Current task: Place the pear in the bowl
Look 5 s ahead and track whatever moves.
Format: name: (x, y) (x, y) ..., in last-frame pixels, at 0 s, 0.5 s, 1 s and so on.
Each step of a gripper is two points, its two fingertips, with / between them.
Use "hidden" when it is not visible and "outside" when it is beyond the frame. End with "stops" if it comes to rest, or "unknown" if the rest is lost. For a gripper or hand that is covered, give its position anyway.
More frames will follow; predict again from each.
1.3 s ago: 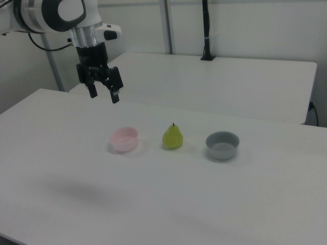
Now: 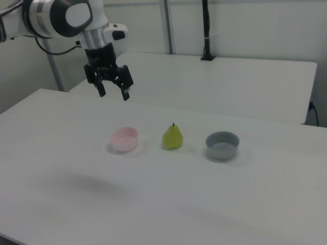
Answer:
green pear: (173, 137) (173, 137) (173, 137) (173, 137) (173, 137) (173, 137) (173, 129) (173, 120) (164, 108) (147, 109) (128, 116)
gripper: (127, 99)/(105, 96) (147, 105)/(126, 102) (162, 118)/(143, 116) (174, 126)/(155, 123) (179, 129)/(160, 126) (181, 136)/(163, 133) (183, 140)/(167, 138) (183, 129)/(168, 126) (175, 109)/(159, 106) (149, 115)/(134, 111) (133, 123)/(119, 119)

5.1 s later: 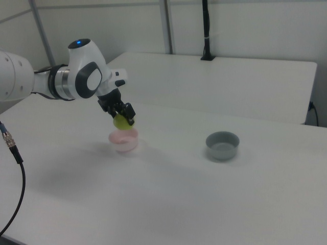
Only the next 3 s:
green pear: (123, 118) (123, 124) (123, 129) (123, 133) (123, 134) stops
gripper: (132, 124)/(118, 120) (132, 129)/(118, 125) (132, 136)/(118, 132) (132, 137)/(117, 133) (132, 134)/(117, 129) (130, 121)/(114, 117) (125, 111)/(106, 107)

